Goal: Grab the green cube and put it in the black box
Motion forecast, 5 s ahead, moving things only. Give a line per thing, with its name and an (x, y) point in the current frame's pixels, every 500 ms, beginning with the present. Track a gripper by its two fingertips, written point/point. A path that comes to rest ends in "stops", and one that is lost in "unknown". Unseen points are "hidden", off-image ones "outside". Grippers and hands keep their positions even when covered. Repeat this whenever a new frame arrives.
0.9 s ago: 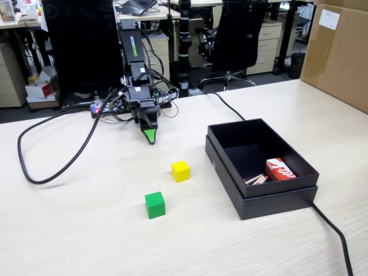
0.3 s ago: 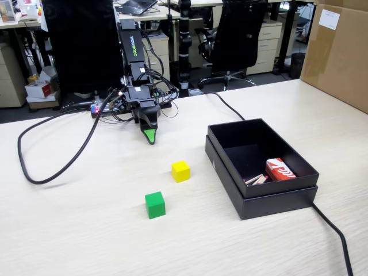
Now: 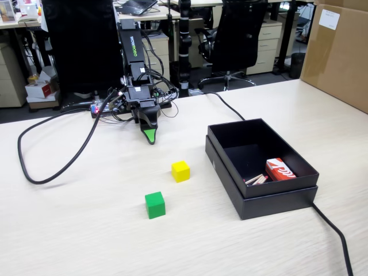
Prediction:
green cube: (155, 205) (155, 205) (155, 205) (155, 205) (155, 205) (155, 205) (155, 205) (155, 205) (155, 205) (153, 204) (180, 143)
black robot gripper: (152, 144)/(154, 128) (152, 144)/(154, 128) (152, 144)/(154, 128) (153, 139)/(155, 127) (153, 135)/(156, 126) (154, 138)/(157, 133) (156, 170)/(159, 172) (157, 197)/(160, 205) (155, 201)/(158, 211) (152, 204)/(154, 216) (178, 150)/(184, 152)

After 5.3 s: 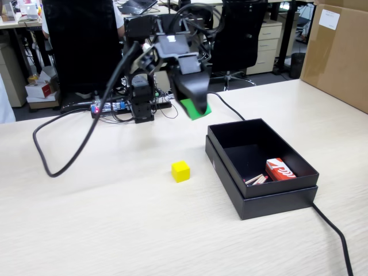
green cube: (196, 107) (239, 112) (236, 138) (235, 152) (237, 156) stops
black robot gripper: (193, 117)/(202, 113) (233, 118)/(247, 117) (233, 143)/(244, 141) (231, 156)/(241, 157) (212, 127)/(227, 113) (170, 110)/(174, 87) (147, 131)/(146, 114) (148, 138)/(149, 121) (150, 145)/(152, 128) stops

